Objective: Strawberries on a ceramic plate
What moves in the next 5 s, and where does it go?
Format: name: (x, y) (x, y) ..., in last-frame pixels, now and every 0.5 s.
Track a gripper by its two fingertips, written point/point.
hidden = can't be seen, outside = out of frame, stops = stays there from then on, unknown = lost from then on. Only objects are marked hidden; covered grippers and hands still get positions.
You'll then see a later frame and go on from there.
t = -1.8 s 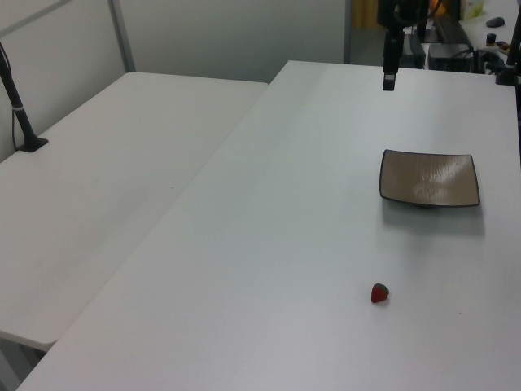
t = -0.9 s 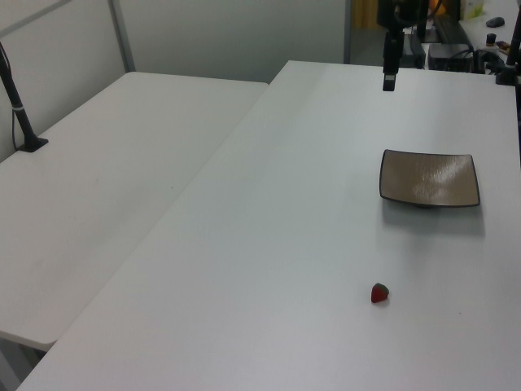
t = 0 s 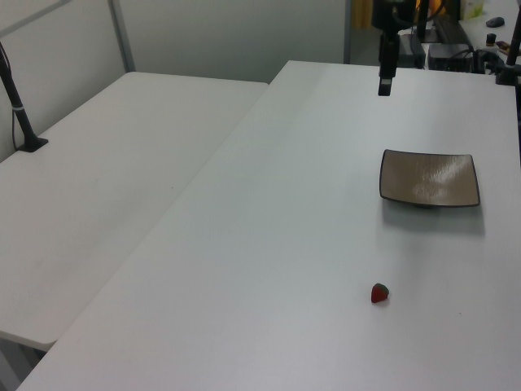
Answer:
red strawberry: (380, 293) (380, 293) (380, 293) (380, 293) (380, 293) (380, 293) (380, 293) (380, 293) (381, 294) (380, 294) (376, 282)
gripper: (384, 77)/(384, 95) (376, 100)/(383, 120) (378, 134)/(393, 157) (378, 172)/(396, 198) (379, 208)/(399, 236) (380, 237)/(400, 266) (376, 260)/(396, 290) (377, 270)/(396, 300) (377, 282)/(395, 309) (381, 293)/(391, 305) (377, 287)/(384, 297)

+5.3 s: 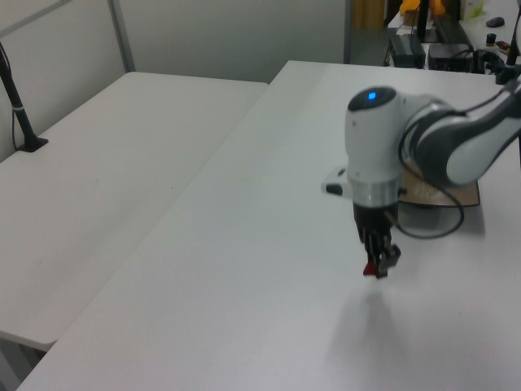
red strawberry: (372, 268) (382, 185) (401, 123) (405, 106) (419, 117) (425, 148) (421, 168) (419, 181) (420, 185) stops
gripper: (375, 267)/(381, 277) (386, 184)/(391, 193) (406, 124)/(408, 131) (411, 107)/(412, 113) (427, 118)/(427, 124) (431, 148)/(431, 155) (426, 169)/(426, 175) (425, 181)/(424, 188) (423, 175)/(421, 190) (388, 124)/(378, 142) (381, 73)/(369, 89)

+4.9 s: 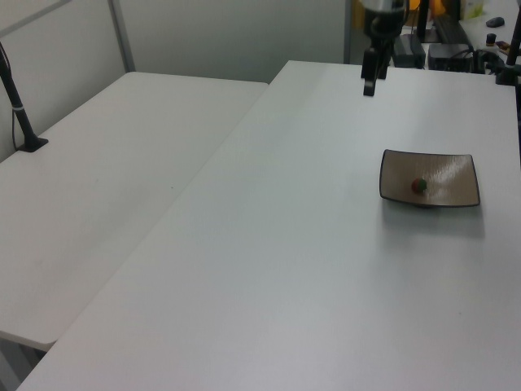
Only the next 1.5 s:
gripper: (381, 80)/(370, 96) (386, 62)/(375, 77) stops

